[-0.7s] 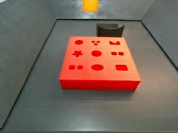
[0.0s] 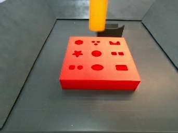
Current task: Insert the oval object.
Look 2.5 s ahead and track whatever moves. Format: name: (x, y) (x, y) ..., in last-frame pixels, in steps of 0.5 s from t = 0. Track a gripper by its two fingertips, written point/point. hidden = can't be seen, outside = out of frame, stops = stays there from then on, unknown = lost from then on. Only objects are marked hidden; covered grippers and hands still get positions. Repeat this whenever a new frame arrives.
yellow oval peg: (98, 14) (106, 32) (106, 45) (103, 51) (101, 54) (99, 56)
gripper: outside (115, 21)/(98, 21) (115, 40)/(101, 41) (109, 47)/(95, 47) (105, 49)/(91, 49) (106, 53)/(93, 53)

